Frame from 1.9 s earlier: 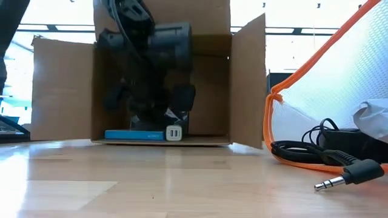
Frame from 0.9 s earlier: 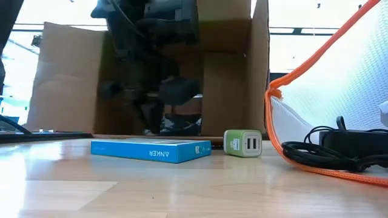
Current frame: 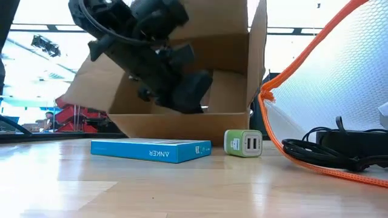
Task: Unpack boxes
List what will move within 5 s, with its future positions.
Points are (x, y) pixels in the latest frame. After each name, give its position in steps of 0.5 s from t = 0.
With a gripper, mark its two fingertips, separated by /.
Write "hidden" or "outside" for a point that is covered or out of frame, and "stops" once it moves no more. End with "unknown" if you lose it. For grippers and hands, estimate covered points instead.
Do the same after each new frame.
brown cardboard box: (185, 78) (186, 79) (186, 81) (186, 81) (193, 79) (194, 79) (195, 82) (211, 90) (214, 91) stops
black power adapter with coiled cable: (341, 149) (337, 149) (333, 149) (330, 148) (330, 148) (330, 148) (335, 149) (338, 149) (341, 149) (343, 149) (338, 149)
white wrapped item: (384, 115) (381, 116) (377, 117) (375, 118) (376, 116) (378, 114) (385, 115) hidden hidden hidden hidden
robot's left gripper: (189, 119)/(199, 120) (184, 129)/(196, 133) (183, 112)/(197, 114) (187, 142)/(200, 143) (201, 138)/(208, 145) (194, 149)/(200, 150) (191, 140)/(192, 140) (192, 114)/(192, 114) (205, 58)/(205, 58) outside outside

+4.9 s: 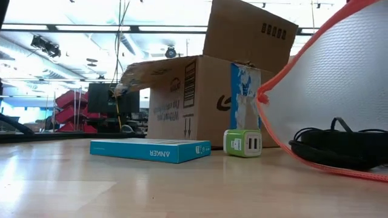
brown cardboard box: (215, 91) (215, 91) (215, 91) (215, 91) (215, 93) (215, 93) (215, 93) (215, 95) (215, 96) (214, 98) (212, 101)
blue Anker box: (151, 150) (151, 150) (151, 150) (150, 149) (157, 149) stops
green and white USB charger: (242, 144) hidden (227, 142) hidden (240, 142) (240, 142) (240, 142) (240, 142) (241, 140) (244, 138) (248, 139)
white mesh bag with orange trim: (333, 99) (327, 98) (327, 97) (333, 95) (341, 94) (340, 96) (340, 97) (338, 97) (336, 97) (335, 98) (335, 100)
black power adapter with coiled cable: (341, 149) (323, 147) (312, 146) hidden (333, 144) (333, 144) (336, 144) (333, 144) stops
white wrapped item: hidden (358, 124) (364, 122) (364, 119) hidden hidden hidden hidden hidden hidden hidden
flat black item in clear plastic: hidden (276, 151) (269, 159) (280, 159) (309, 130) (303, 139) (334, 136) (322, 138) (305, 141) (303, 142) (302, 141)
robot's left gripper: outside outside (254, 20)/(254, 20) (249, 169)/(249, 169) (326, 127)/(326, 127) (233, 110)/(233, 110) (283, 127)/(283, 127) (244, 94)/(244, 94) (246, 129)/(246, 129) (231, 103)/(231, 103) (248, 99)/(248, 99)
robot's right gripper: outside outside outside outside outside outside outside outside (377, 10)/(377, 10) (387, 39)/(387, 39) outside

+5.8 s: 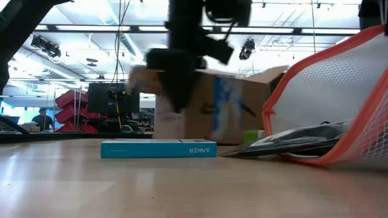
brown cardboard box: (209, 105) (209, 105) (208, 105) (207, 104) (206, 104) (200, 104) stops
green and white USB charger: (256, 139) (256, 139) (256, 139) (256, 139) (255, 139) hidden hidden (293, 139) hidden hidden (276, 139)
white mesh bag with orange trim: (335, 104) (337, 104) (338, 103) (339, 103) (338, 103) (338, 103) (343, 106) (347, 109) stops
black power adapter with coiled cable: (333, 144) (338, 144) (342, 143) (346, 143) (346, 143) (346, 143) (351, 143) (355, 143) stops
flat black item in clear plastic: (300, 140) (303, 142) (307, 143) (309, 144) (310, 146) (310, 146) (314, 147) stops
robot's left gripper: (204, 95)/(201, 99) (206, 20)/(204, 11) (275, 74)/(274, 80) (266, 116)/(257, 124) (257, 141)/(249, 147) (243, 149)/(242, 150) (264, 137)/(263, 138) (301, 116)/(297, 125) (289, 134)/(282, 142) (297, 108)/(291, 115) (289, 120)/(281, 128)

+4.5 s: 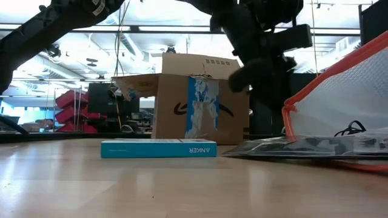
brown cardboard box: (199, 104) (199, 104) (199, 104) (184, 104) (174, 105) stops
green and white USB charger: hidden (276, 139) (237, 140) (242, 140) (253, 140) (259, 140) (251, 140) (246, 140) (242, 140) (224, 124) (248, 56)
white mesh bag with orange trim: (344, 109) (344, 109) (343, 109) (343, 108) (344, 106) (346, 104) stops
robot's left gripper: (297, 108)/(291, 115) (289, 120)/(281, 128) (248, 110)/(242, 112) (212, 123)/(232, 123) (223, 130)/(256, 126) (244, 130)/(277, 122) (237, 149)/(268, 141) (232, 151)/(262, 145) (239, 148)/(262, 143) (222, 135)/(240, 134) (258, 58)/(284, 45)

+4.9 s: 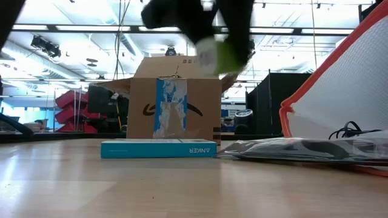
blue Anker box: (159, 148) (159, 148) (158, 148) (158, 148) (158, 148) (158, 148) (158, 148) (158, 148) (156, 148) (147, 150) (139, 151)
green and white USB charger: (221, 56) (356, 56) (382, 113) (382, 127) (382, 127) (382, 127) (382, 127) (379, 126) (376, 125) stops
flat black item in clear plastic: (309, 150) (309, 151) (302, 149) (301, 149) (301, 149) (301, 149) (300, 150) (298, 150) (296, 149) stops
robot's left gripper: (226, 71)/(246, 65) (369, 54)/outside (375, 67)/outside (286, 55)/(313, 38) (179, 81)/(165, 79) (154, 16)/outside (121, 65)/(124, 41) (135, 128)/(145, 124) (146, 134)/(158, 136) (132, 143)/(138, 138) (132, 129)/(152, 124)

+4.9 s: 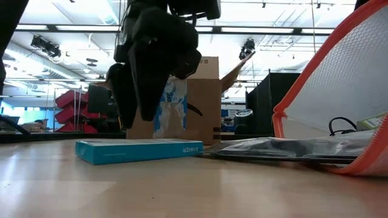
blue Anker box: (139, 151) (139, 151) (138, 151) (145, 152) (170, 151) (151, 148) (145, 147) stops
robot's left gripper: (132, 132)/(150, 127) (130, 129)/(148, 121) (123, 149)/(145, 154) (135, 172)/(162, 184) (157, 172)/(162, 174) (144, 131)/(144, 131) (108, 124)/(119, 133) (122, 133)/(143, 138) (120, 140)/(143, 149) (113, 159)/(136, 170) (117, 166)/(138, 176)

